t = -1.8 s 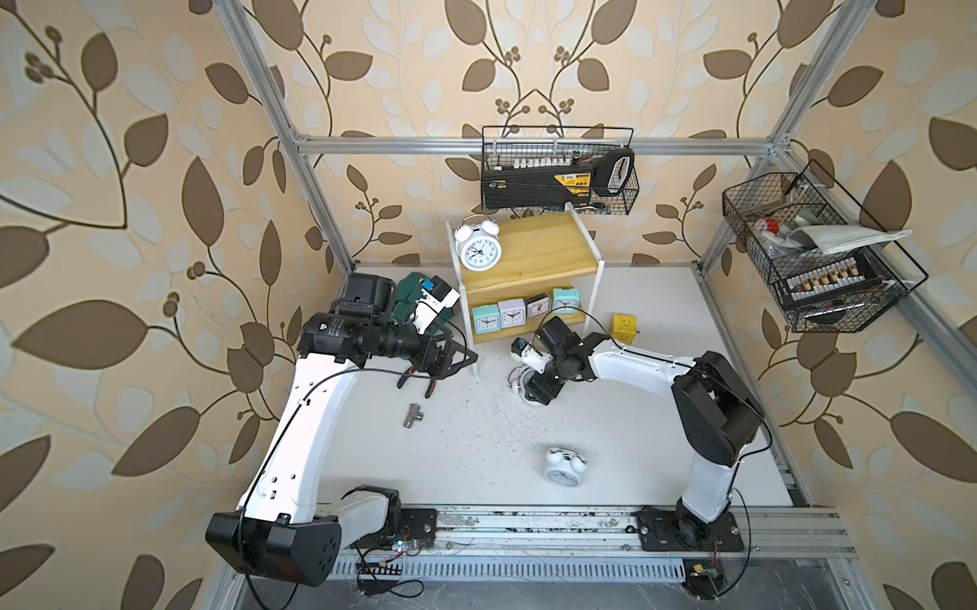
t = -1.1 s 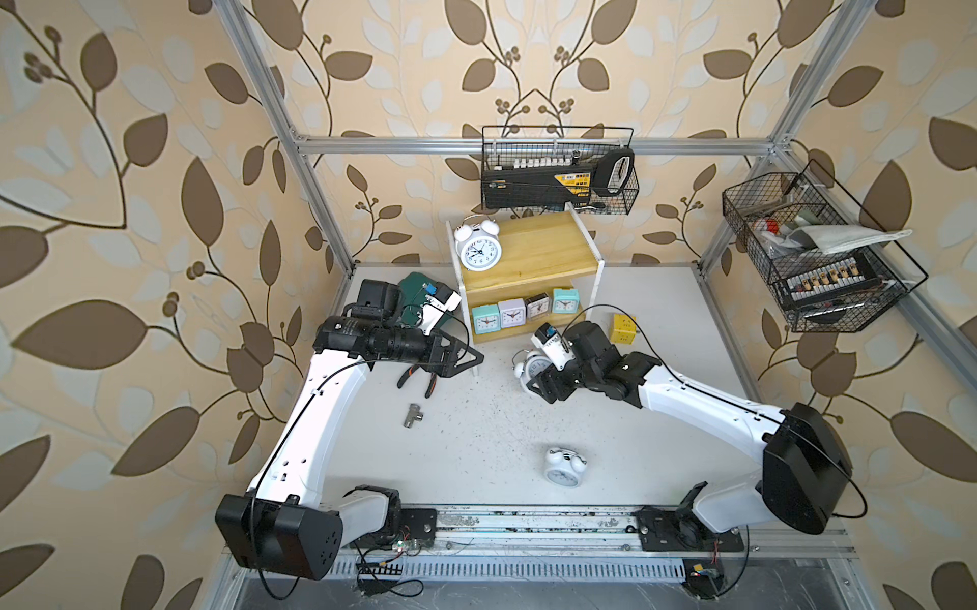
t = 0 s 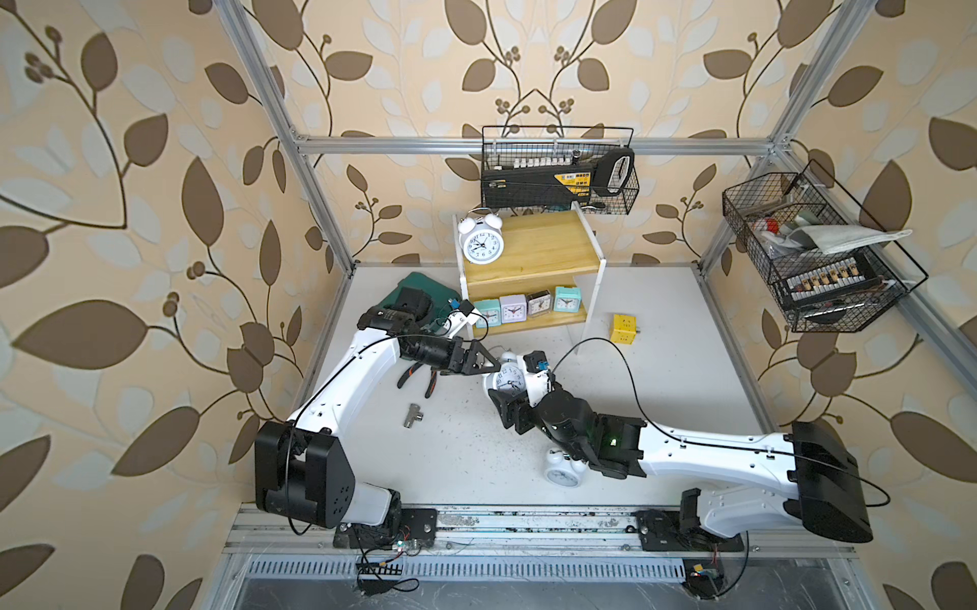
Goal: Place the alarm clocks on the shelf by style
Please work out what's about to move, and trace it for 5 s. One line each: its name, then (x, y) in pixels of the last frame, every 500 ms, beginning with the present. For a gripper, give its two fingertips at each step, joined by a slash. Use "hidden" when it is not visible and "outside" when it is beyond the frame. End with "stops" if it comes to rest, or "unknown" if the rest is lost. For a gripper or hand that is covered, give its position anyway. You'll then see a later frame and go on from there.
white twin-bell alarm clock: (507, 384) (505, 386) (503, 391) (500, 396) (490, 438) (507, 487) (525, 482) (525, 483) (525, 484) (528, 472) (528, 451)
robot's left gripper: (479, 369)/(500, 368) (486, 371)/(500, 373) (488, 371)/(496, 374) (486, 375)/(494, 381) (485, 381)/(489, 389) (479, 383)/(488, 400) (474, 392)/(485, 414) (472, 385)/(486, 409) (469, 381)/(485, 405) (469, 376)/(485, 403) (478, 382)/(477, 426)
robot's right gripper: (492, 390)/(522, 375) (489, 392)/(520, 376) (484, 393)/(521, 373) (504, 399)/(530, 369) (518, 399)/(525, 375) (517, 405)/(524, 385) (506, 452)/(522, 425) (508, 490)/(528, 449) (509, 504)/(526, 461) (510, 494)/(524, 458) (518, 448)/(522, 426)

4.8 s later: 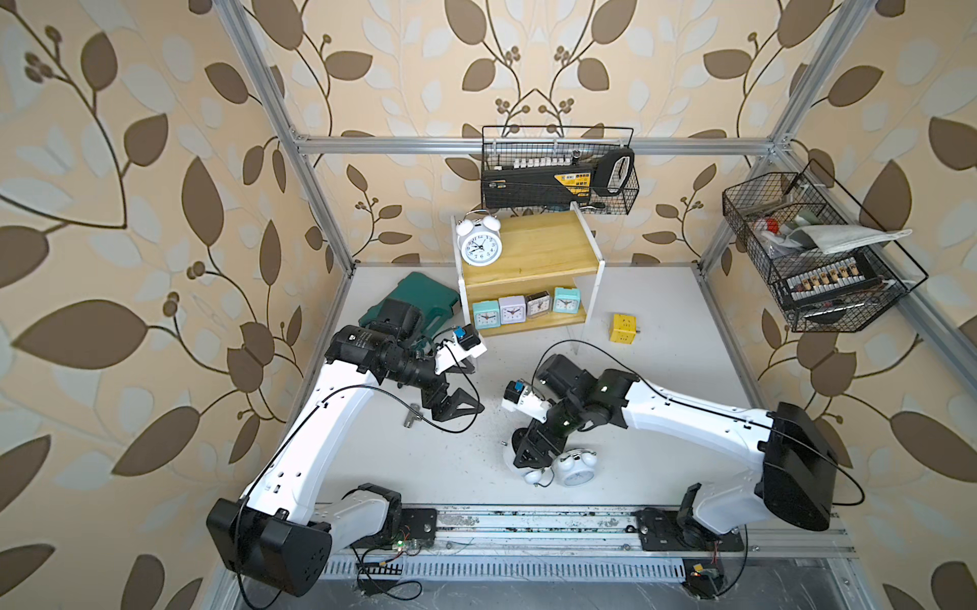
white twin-bell alarm clock: (531, 453) (523, 447) (518, 446) (518, 448) (520, 444) (511, 423) (489, 414) (481, 412) (485, 407) stops
robot's left gripper: (474, 372)/(482, 410) (489, 388)/(479, 435) (504, 397)/(489, 442) (517, 419)/(498, 459) (517, 425)/(504, 452) (508, 433)/(506, 438) (500, 427)/(497, 444) (473, 399)/(478, 420) (454, 377)/(465, 393) stops
robot's right gripper: (516, 464)/(529, 436) (518, 437)/(511, 424) (521, 438)/(506, 431) (521, 441)/(505, 435) (523, 435)/(506, 432) (529, 389)/(517, 390) (529, 358)/(530, 363) (505, 408)/(524, 379) (487, 423)/(499, 386) (479, 422)/(487, 385) (482, 420)/(488, 390)

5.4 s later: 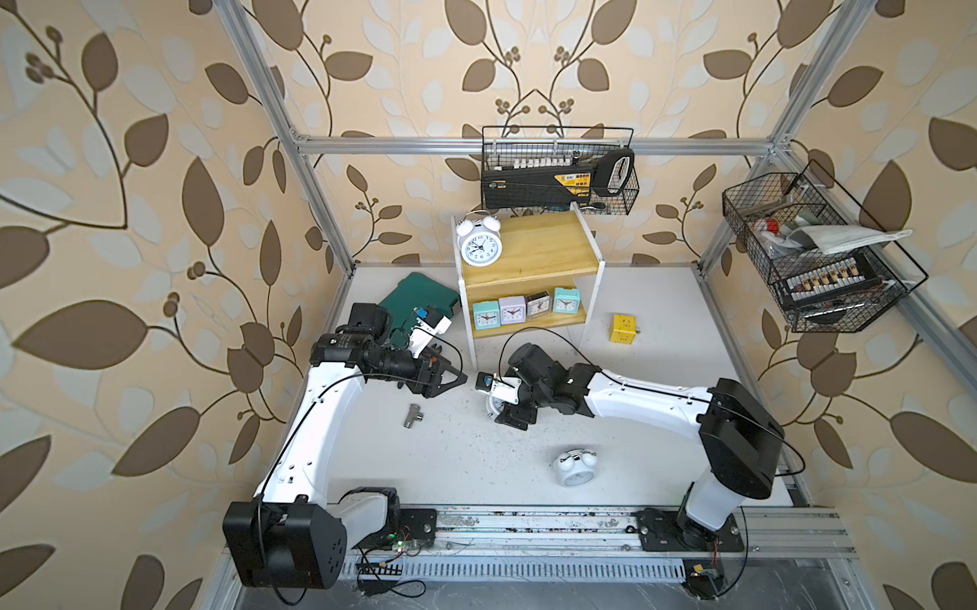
white twin-bell alarm clock: (505, 404) (498, 420) (493, 414) (492, 409) (490, 406) (493, 390) (498, 362) (496, 353) stops
robot's left gripper: (450, 365)/(465, 378) (453, 371)/(469, 373) (466, 385)/(482, 388) (476, 389)/(484, 390) (477, 389)/(484, 391) (479, 379)/(485, 387) (481, 350)/(489, 359) (477, 339)/(487, 348) stops
robot's right gripper: (497, 419)/(503, 385) (489, 436)/(489, 398) (484, 425)/(483, 387) (482, 417)/(483, 378) (482, 417)/(484, 377) (485, 412)/(503, 366) (499, 379)/(535, 371) (490, 353)/(512, 378) (495, 340)/(509, 372) (499, 336)/(513, 368) (489, 337)/(503, 368)

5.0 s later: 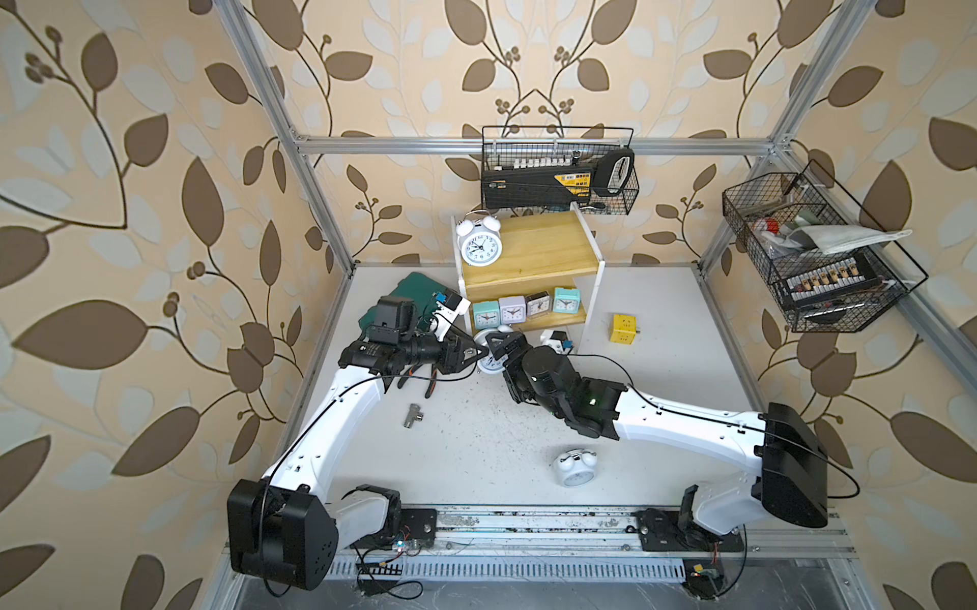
white twin-bell alarm clock: (493, 351) (495, 350) (496, 349) (524, 330) (536, 290) (535, 249) (527, 242) stops
robot's left gripper: (477, 342)/(487, 350) (476, 343)/(486, 351) (472, 339)/(491, 356) (477, 347)/(493, 369) stops
robot's right gripper: (489, 337)/(503, 368) (487, 337)/(499, 366) (490, 338)/(504, 363) (519, 336)/(548, 342) (518, 298)/(555, 285) (522, 253)/(560, 243) (512, 247)/(547, 239) (509, 242)/(544, 234) (505, 240)/(544, 232) (510, 242)/(555, 231) (538, 314)/(576, 292)

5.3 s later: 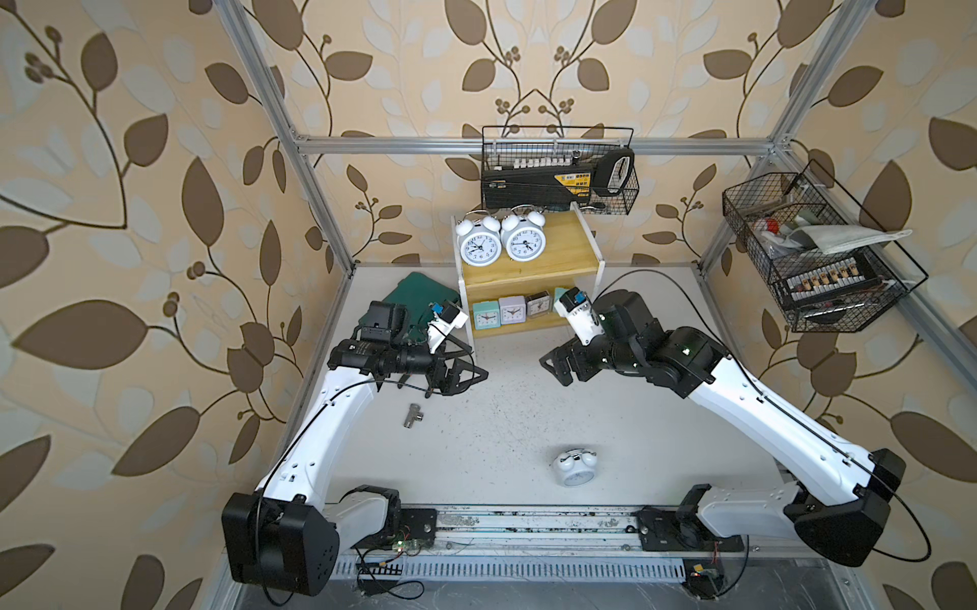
robot's right gripper: (541, 362)/(575, 340) (547, 447)/(577, 415) (558, 469)/(593, 441) (558, 471)/(595, 446) (558, 487)/(596, 460) (565, 495)/(606, 473) (558, 487)/(598, 474) (558, 484)/(600, 474) (559, 479)/(601, 472) (556, 477)/(596, 470) (561, 474)/(594, 466)

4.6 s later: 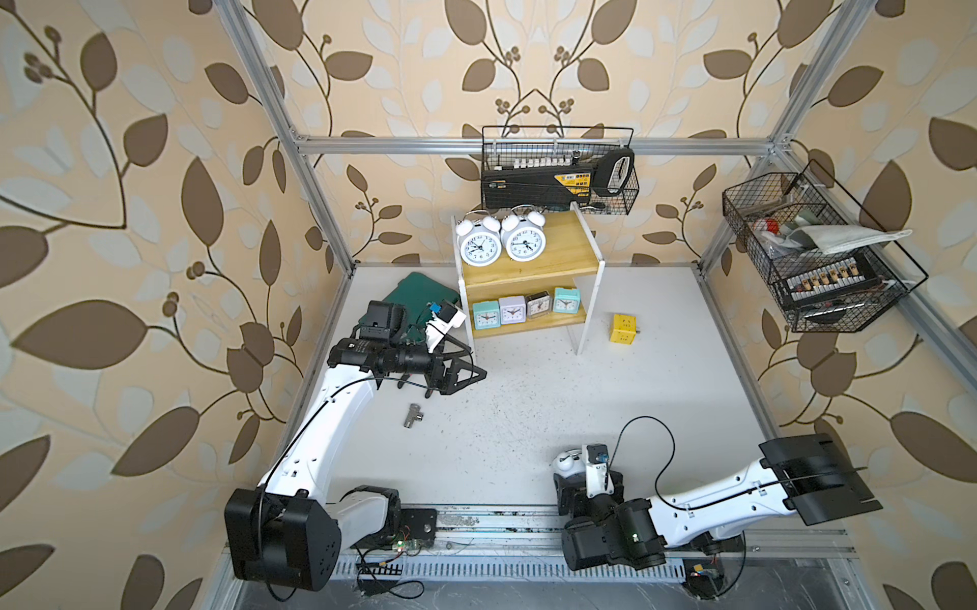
white twin-bell alarm clock: (576, 467) (577, 455) (579, 411) (580, 338) (585, 260) (577, 233) stops
robot's left gripper: (470, 351)/(485, 374) (469, 350)/(484, 373) (469, 350)/(483, 373) (468, 350)/(483, 373) (467, 351)/(482, 373) (466, 352)/(482, 373) (466, 351)/(482, 373) (465, 351)/(481, 372) (464, 350)/(480, 371) (463, 350)/(479, 371) (439, 337)/(461, 352)
robot's right gripper: (557, 476)/(595, 470) (562, 470)/(594, 462) (564, 424)/(597, 414) (567, 352)/(603, 340) (575, 268)/(612, 264) (563, 243)/(599, 241) (553, 243)/(587, 242) (554, 238)/(588, 238) (553, 235)/(588, 235) (550, 235)/(592, 235) (594, 258)/(638, 258)

